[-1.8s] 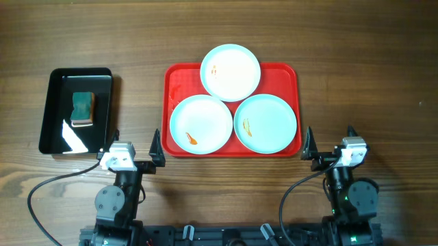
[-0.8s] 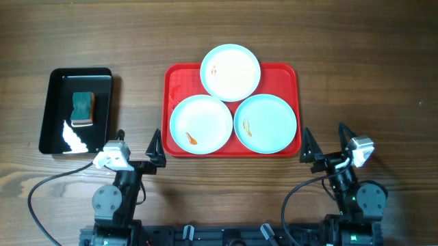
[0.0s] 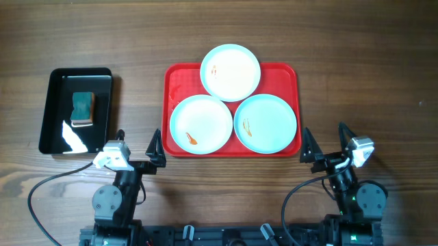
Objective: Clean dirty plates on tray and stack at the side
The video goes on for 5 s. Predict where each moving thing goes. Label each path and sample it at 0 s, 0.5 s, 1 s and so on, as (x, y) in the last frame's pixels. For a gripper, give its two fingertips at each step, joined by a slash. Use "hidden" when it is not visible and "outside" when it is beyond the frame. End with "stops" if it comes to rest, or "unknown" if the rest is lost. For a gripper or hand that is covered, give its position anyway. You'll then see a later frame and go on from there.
robot's left gripper: (122, 132)/(156, 133) (122, 132)/(156, 133) (122, 132)/(156, 133) (157, 136)/(178, 145) (176, 144)/(186, 160) (153, 137)/(180, 138) (102, 89)/(140, 74) (64, 88)/(100, 71) (43, 96)/(76, 82) (63, 106)/(91, 98) (73, 111)/(101, 101)

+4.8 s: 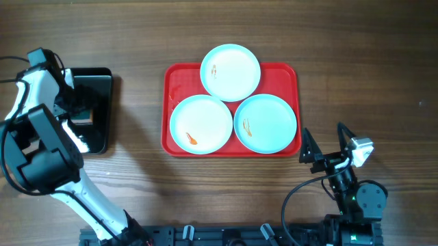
robot's left gripper: (67, 113)/(95, 104) (75, 110)/(101, 101) (75, 116)/(96, 110) (82, 113)/(86, 112) (86, 111)/(87, 110) (82, 110)/(92, 107) (79, 113)/(101, 107) (85, 113)/(96, 110) (90, 111)/(90, 111) (80, 98)/(83, 97) (74, 106)/(96, 100)

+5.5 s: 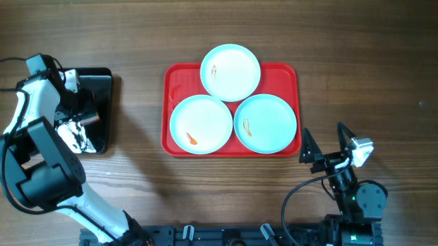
green and orange sponge: (85, 109) (86, 108) (84, 102) (85, 103) (88, 116) (88, 118) (88, 119) (87, 118) (84, 111) (82, 104) (84, 100)
robot's left gripper: (77, 112)/(96, 106) (80, 114)/(95, 109) (90, 109)/(90, 109) (85, 103)/(86, 103) (75, 119)/(99, 112) (73, 115)/(97, 108) (78, 118)/(98, 112) (86, 115)/(90, 114) (86, 100)/(86, 100) (82, 104)/(82, 104) (83, 87)/(83, 87)

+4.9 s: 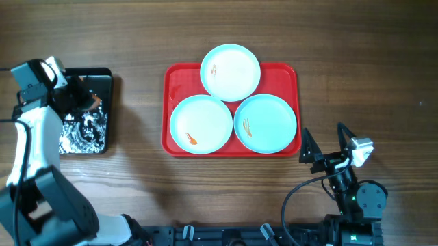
green and orange sponge: (83, 97) (88, 111) (77, 103) (78, 87) (79, 107) (71, 113) (70, 106) (74, 84) (70, 85) (66, 86) (66, 86)
robot's left gripper: (84, 88)/(84, 88) (90, 103)/(90, 103) (78, 98)/(78, 98) (75, 67)/(75, 67) (83, 101)/(83, 100) (73, 107)/(73, 107) (72, 100)/(72, 100) (77, 76)/(77, 76) (72, 77)/(72, 77) (68, 79)/(68, 79) (68, 79)/(68, 79)

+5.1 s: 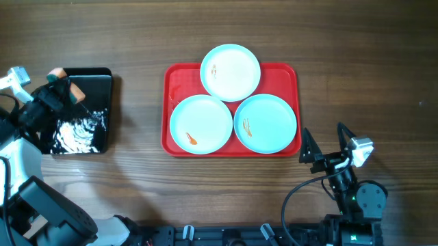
green and orange sponge: (66, 86) (66, 86) (66, 86) (67, 88) (69, 93) (68, 94) (55, 83) (63, 98) (64, 105) (45, 79) (60, 101)
robot's left gripper: (68, 79)/(68, 79) (68, 79)/(68, 79) (68, 79)/(68, 79) (69, 80)/(69, 80) (67, 79)/(68, 79) (72, 92)/(72, 92) (58, 76)/(59, 76) (47, 70)/(47, 70) (67, 99)/(67, 98) (45, 72)/(45, 72) (59, 91)/(59, 91)

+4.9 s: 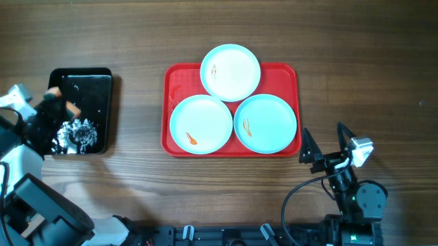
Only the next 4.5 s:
green and orange sponge: (62, 105) (54, 88) (55, 88) (55, 88) (55, 88) (54, 89) (54, 89) (57, 89) (57, 90) (71, 84)
robot's left gripper: (63, 99)/(63, 99) (55, 81)/(55, 81) (55, 81)/(55, 81) (55, 81)/(55, 81) (55, 81)/(55, 81) (56, 82)/(56, 82) (54, 81)/(54, 81) (59, 82)/(59, 82) (59, 83)/(59, 83) (72, 79)/(72, 79)

